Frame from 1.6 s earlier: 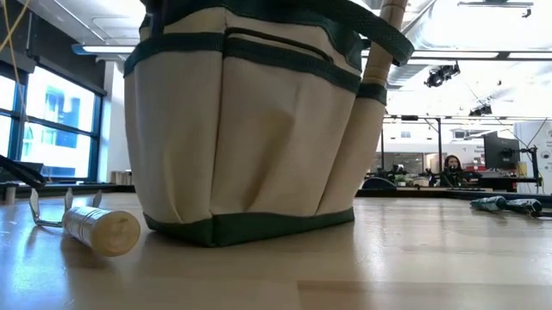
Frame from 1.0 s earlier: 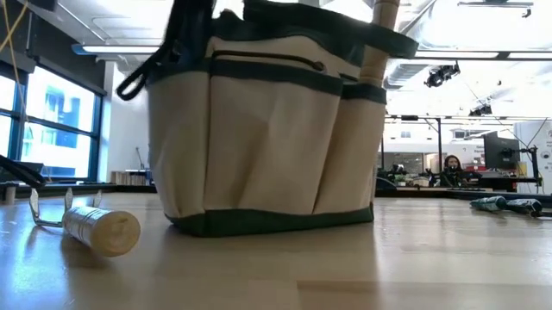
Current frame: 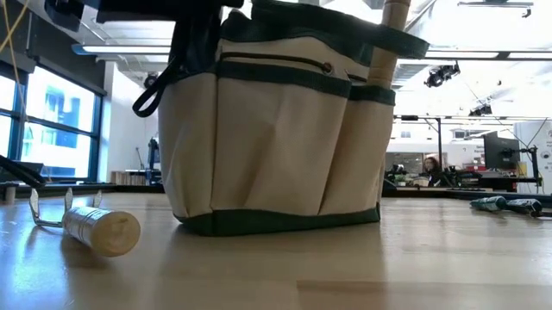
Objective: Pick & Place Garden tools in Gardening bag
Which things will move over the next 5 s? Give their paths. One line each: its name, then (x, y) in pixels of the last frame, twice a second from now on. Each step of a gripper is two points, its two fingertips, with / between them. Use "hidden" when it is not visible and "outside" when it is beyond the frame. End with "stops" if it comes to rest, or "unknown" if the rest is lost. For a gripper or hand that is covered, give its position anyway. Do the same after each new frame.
green-handled pruning shears: (512, 206) (512, 206) (512, 206) (512, 206) (512, 206) (512, 206) (513, 206) (515, 206) (519, 206) (523, 173) (522, 83)
robot's right gripper: outside outside outside (487, 60)/(468, 67) (495, 130)/(477, 131) (520, 165)/(484, 164) (521, 198)/(487, 196) (517, 219)/(486, 216) (498, 217)/(493, 216) (505, 174)/(500, 173) (471, 51)/(465, 53)

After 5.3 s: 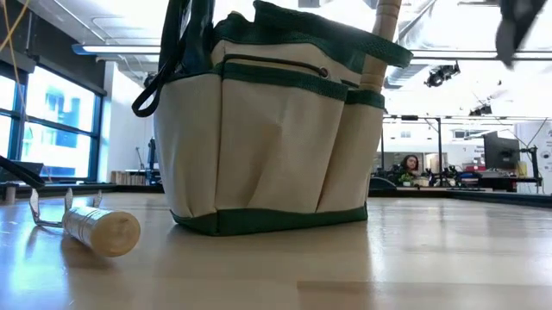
green-handled pruning shears: (520, 21) hidden (409, 13) (401, 40) (393, 42) (391, 44) (389, 48) (387, 52) (381, 56) (375, 60) (363, 81)
robot's right gripper: outside outside outside outside/(381, 1) outside outside outside (356, 26)/(352, 28) (333, 18)/(330, 20) (322, 56)/(319, 57) (317, 82)/(315, 84)

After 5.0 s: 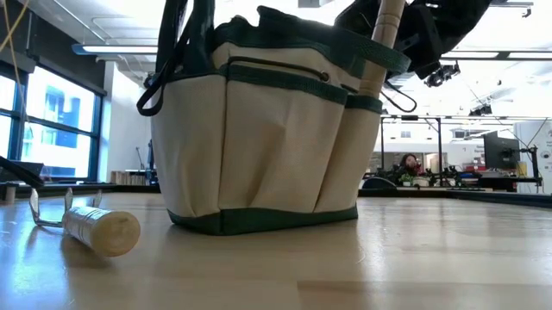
green-handled pruning shears: (363, 81) (362, 83) (351, 103) (351, 108) stops
robot's right gripper: (317, 82)/(315, 84) (318, 85)/(313, 88) (320, 86)/(302, 100) (333, 63)/(313, 78) outside/(331, 20) outside/(355, 13) outside/(361, 19) outside/(365, 17) outside/(361, 32) outside/(368, 24) outside/(365, 23)

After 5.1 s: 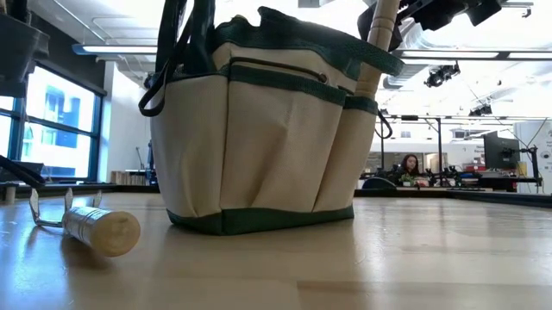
beige and green gardening bag: (262, 127) (262, 127) (262, 127) (262, 127) (262, 127) (262, 127) (259, 128) (255, 129) (256, 132) (261, 135) (266, 139)
green-handled pruning shears: (351, 108) (351, 108) (351, 108) (351, 108) (351, 108) (351, 108) (349, 110) (347, 112) (347, 115) (349, 119) (350, 122)
wooden-handled metal trowel: (14, 31) (40, 17) hidden hidden (296, 1) (282, 2) (243, 7) (200, 20) (192, 35) (202, 51) (212, 66)
green-handled garden snips: (191, 89) (191, 89) (191, 89) (191, 89) (191, 89) (191, 89) (183, 92) (173, 99) (176, 106) (185, 114) (194, 121)
wooden-handled garden tool: (365, 94) (365, 94) (365, 94) (365, 94) (365, 94) (365, 94) (359, 94) (353, 94) (345, 96) (332, 97) (320, 98)
robot's left gripper: outside outside outside outside outside outside outside outside outside (241, 5)/(249, 5) (250, 21)/(256, 23)
robot's right gripper: outside/(365, 23) outside outside outside outside outside outside stops

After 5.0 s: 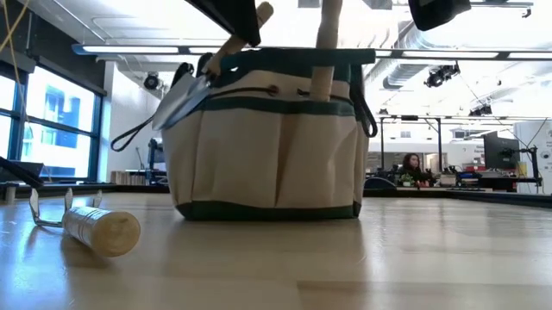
wooden-handled metal trowel: (212, 66) (219, 57) (227, 35) (239, 33) (251, 30) (257, 30) (256, 43) (257, 68) (254, 90) (247, 99) (233, 99)
wooden-handled garden tool: (320, 98) (316, 99) (316, 99) (320, 102) (324, 106) (327, 107) (327, 107) (325, 108) stops
robot's left gripper: (250, 21)/(256, 23) (241, 31)/(248, 33) outside outside outside outside outside outside (275, 23)/(285, 22) (261, 41)/(278, 40) (251, 37)/(261, 37)

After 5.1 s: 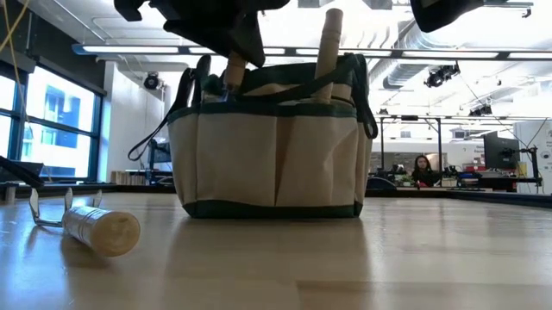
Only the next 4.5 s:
beige and green gardening bag: (268, 142) (262, 142) (255, 142) stops
green-handled pruning shears: (354, 123) (346, 122) (337, 120) stops
wooden-handled metal trowel: (229, 98) (221, 106) (213, 113) (209, 109) (209, 96) stops
green-handled garden snips: (195, 125) (190, 126) (184, 126) stops
wooden-handled garden tool: (320, 107) (303, 106) (285, 106) (281, 106) (286, 107) stops
robot's left gripper: (250, 40)/(259, 40) (249, 64)/(259, 64) (225, 73)/(234, 74) (224, 68)/(245, 71) (248, 29)/(272, 33) (274, 4)/(295, 11) outside outside outside outside

